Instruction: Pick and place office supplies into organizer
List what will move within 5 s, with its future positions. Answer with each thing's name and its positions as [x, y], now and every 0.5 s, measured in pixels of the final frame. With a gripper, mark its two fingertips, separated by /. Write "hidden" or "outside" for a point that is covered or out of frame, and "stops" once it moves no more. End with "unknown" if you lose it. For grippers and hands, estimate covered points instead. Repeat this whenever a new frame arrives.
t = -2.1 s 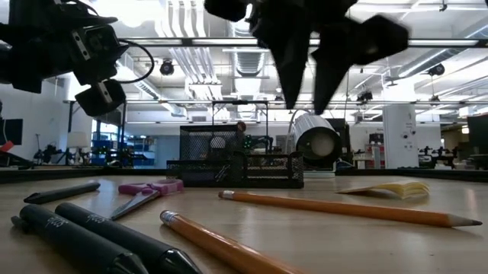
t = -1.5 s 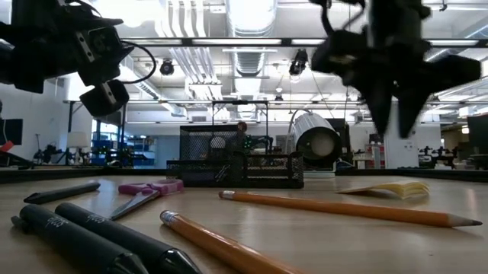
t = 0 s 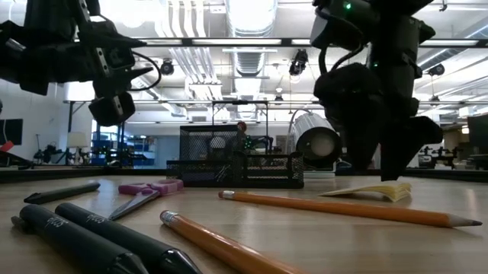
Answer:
yellow sticky note pad: [370, 191] [370, 191] [364, 192] [358, 193] stops
robot's left gripper: [151, 66]/[145, 46] [152, 65]/[147, 45] [153, 66]/[148, 47] [148, 61]/[143, 41] [161, 69]/[159, 51] [163, 77]/[162, 59] [173, 69]/[172, 52] [184, 72]/[183, 55] [182, 67]/[180, 50] [177, 61]/[174, 42] [174, 63]/[171, 45]
robot's right gripper: [359, 178]/[385, 189] [352, 190]/[386, 199] [336, 177]/[372, 189] [307, 147]/[342, 165] [308, 146]/[336, 162] [304, 147]/[332, 161] [293, 145]/[322, 158] [289, 144]/[320, 159] [277, 136]/[302, 150] [290, 137]/[304, 151] [362, 143]/[373, 157]

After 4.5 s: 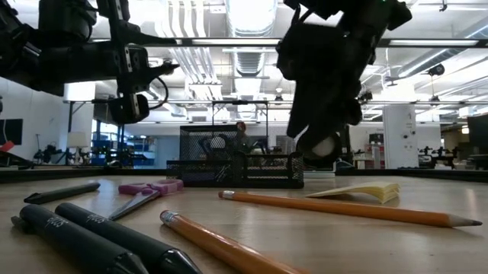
robot's left gripper: [177, 61]/[174, 42] [174, 63]/[171, 45] [172, 68]/[169, 49] [172, 68]/[169, 49] [173, 67]/[170, 48] [174, 64]/[171, 45] [174, 64]/[171, 46] [177, 34]/[170, 12] [215, 61]/[214, 56] [250, 138]/[250, 138] [301, 162]/[301, 162]
robot's right gripper: [290, 137]/[304, 151] [362, 143]/[373, 157] [381, 150]/[363, 147] [374, 162]/[398, 170] [366, 163]/[394, 173] [356, 174]/[375, 180] [351, 181]/[367, 192] [352, 184]/[368, 194] [354, 183]/[370, 194] [355, 183]/[370, 194] [361, 182]/[376, 195]

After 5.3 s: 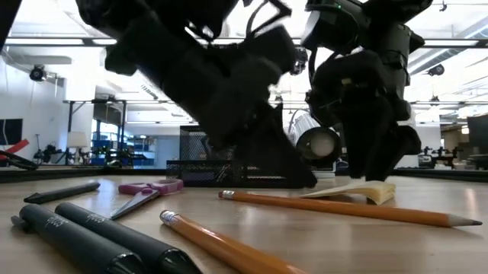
yellow sticky note pad: [355, 193] [357, 191] [358, 174] [358, 173] [320, 110] [280, 136] [264, 164] [284, 179] stops
black mesh desk organizer: [233, 161] [233, 161] [233, 161] [233, 161] [233, 161] [233, 161] [236, 161] [249, 161] stops
robot's left gripper: [308, 181]/[309, 181] [310, 207]/[311, 207] [311, 204]/[311, 205] [301, 190]/[302, 190] [218, 143]/[218, 143] [174, 102]/[175, 102] [166, 106]/[166, 106] [161, 116]/[162, 116] [187, 97]/[187, 97] [227, 132]/[214, 136] [233, 149]/[218, 149]
robot's right gripper: [355, 179]/[370, 193] [346, 173]/[362, 188] [339, 167]/[350, 181] [347, 178]/[348, 179] [310, 108]/[310, 108] [269, 134]/[269, 134] [261, 152]/[275, 157] [299, 84]/[309, 98] outside outside outside

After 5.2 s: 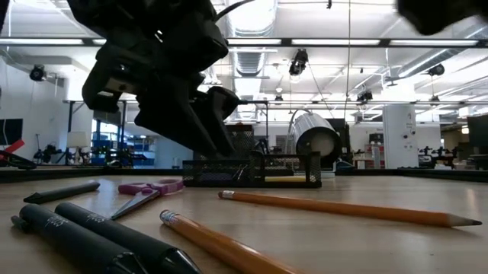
orange pencil: [349, 209] [349, 209] [349, 209] [352, 207] [356, 206] [358, 202] [351, 204] [345, 209] stops
robot's left gripper: [230, 151]/[216, 151] [230, 153]/[216, 152] [230, 153]/[216, 153] [231, 153]/[217, 153] [230, 154]/[216, 154] [229, 156]/[215, 156] [248, 141]/[234, 143] [236, 179]/[219, 184] [241, 176]/[225, 180] stops
robot's right gripper: outside outside [486, 184]/[486, 185] [483, 181]/[485, 182] [464, 203]/[466, 204] [446, 222]/[448, 222] [459, 229]/[461, 229] [459, 229]/[461, 229] [460, 217]/[461, 218] [449, 195]/[451, 196] [442, 213]/[443, 214]

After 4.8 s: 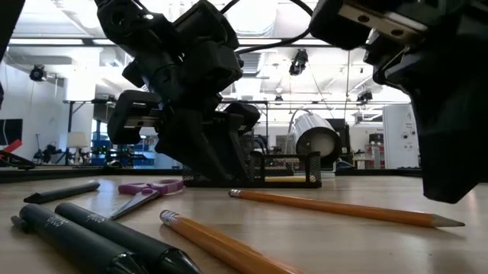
orange pencil: [345, 209] [348, 209] [348, 209] [348, 208] [348, 199] [347, 194] [350, 194] [347, 194] [345, 194] [331, 182] [263, 117]
robot's left gripper: [243, 175]/[228, 179] [243, 175]/[228, 179] [243, 175]/[228, 180] [249, 172]/[235, 176] [250, 170]/[236, 174] [249, 171]/[235, 175] [263, 156]/[251, 159] [255, 164]/[240, 167] [254, 162]/[250, 163] [252, 164]/[249, 165] [235, 102]/[234, 103]
robot's right gripper: [439, 200]/[440, 201] [438, 213]/[440, 214] [443, 209]/[445, 210] [443, 215]/[445, 216] [440, 219]/[441, 220] [435, 231]/[437, 232] [437, 233]/[439, 234] [438, 235]/[440, 235] [439, 235]/[441, 236] [434, 227]/[436, 228] [427, 133]/[428, 134]

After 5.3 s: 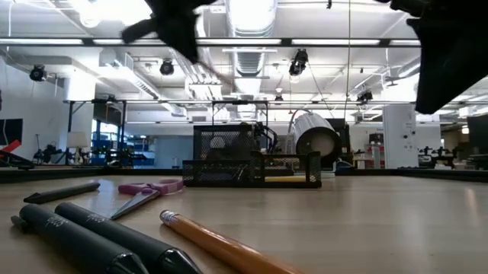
orange pencil: [222, 78] [211, 92] [200, 105] [197, 119] [205, 132] [208, 136] [208, 136] [208, 136] hidden hidden [208, 136]
orange pencil: [233, 251] [233, 251] [233, 251] [233, 251] [233, 251] [233, 251] [233, 251] [233, 251] [344, 223] [461, 193] [471, 189]
robot's left gripper: [197, 58]/[196, 59] [163, 59]/[161, 60] [162, 53]/[161, 53] [180, 81]/[179, 82] [185, 77]/[176, 84] [163, 54]/[154, 55] [144, 54]/[135, 43] [80, 83]/[61, 77] [61, 79]/[42, 70] [58, 72]/[38, 61] [68, 60]/[49, 46]
robot's right gripper: [421, 114]/[422, 114] [417, 114]/[418, 114] [417, 114]/[418, 114] [417, 114]/[418, 115] [416, 115]/[417, 115] [415, 124]/[416, 124] [327, 24]/[346, 74] outside/[271, 98] outside [219, 86]/[288, 116] [423, 98]/[451, 92]

